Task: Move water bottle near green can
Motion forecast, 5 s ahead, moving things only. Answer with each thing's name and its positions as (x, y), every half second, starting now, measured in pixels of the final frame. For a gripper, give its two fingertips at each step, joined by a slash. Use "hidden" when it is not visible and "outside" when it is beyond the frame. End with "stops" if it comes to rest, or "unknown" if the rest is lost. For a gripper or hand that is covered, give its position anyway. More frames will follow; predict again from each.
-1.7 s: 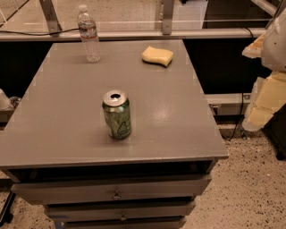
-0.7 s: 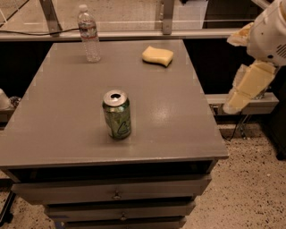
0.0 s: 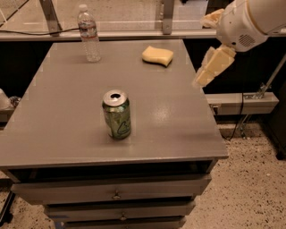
white robot gripper with yellow fingers: (195, 85)/(202, 21) (181, 78)/(190, 18) (166, 72)/(179, 16) (147, 62)/(165, 13) (132, 51)/(155, 10) (119, 45)/(146, 9) (103, 42)/(131, 9) (86, 42)/(113, 13) (77, 43)/(100, 17) (74, 41)/(92, 20) (79, 38)/(90, 23)

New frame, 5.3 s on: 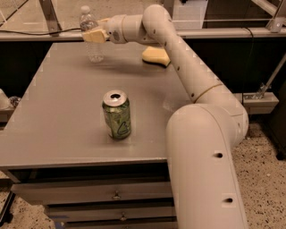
clear plastic water bottle: (92, 35) (94, 28) (97, 21) (101, 18) (109, 21) (110, 28) (111, 35) (121, 42) (137, 54) (149, 67) (152, 74)
white robot gripper with yellow fingers: (83, 36)/(89, 25) (86, 30)/(92, 19) (88, 24)/(95, 12) (92, 19)/(100, 7) (100, 22)/(107, 9) (100, 29)/(108, 16) (101, 37)/(109, 22) (110, 44)/(118, 30) (127, 55)/(135, 40) (138, 68)/(147, 53) (142, 75)/(151, 59)

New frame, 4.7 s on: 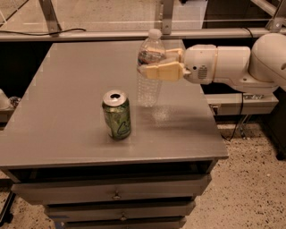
clear plastic water bottle: (151, 69) (153, 76) (153, 84) (154, 94) (156, 100) (154, 103) (151, 102) (150, 101) (151, 101) (153, 101) (155, 102)
white robot gripper with yellow fingers: (140, 70)/(149, 55) (143, 77)/(152, 61) (144, 86)/(152, 69) (145, 96)/(153, 79) (147, 103)/(154, 84) (147, 107)/(153, 86) (144, 108)/(150, 86) (142, 108)/(149, 85) (143, 108)/(149, 84) (144, 109)/(150, 85) (145, 109)/(151, 85)

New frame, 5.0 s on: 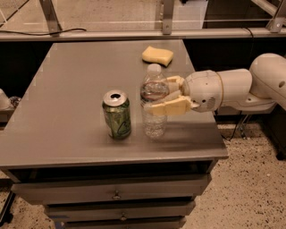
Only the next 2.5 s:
white robot gripper with yellow fingers: (145, 109)/(151, 85) (145, 109)/(151, 85) (145, 110)/(151, 85) (149, 117)/(151, 81) (160, 130)/(155, 73) (194, 111)/(192, 52)

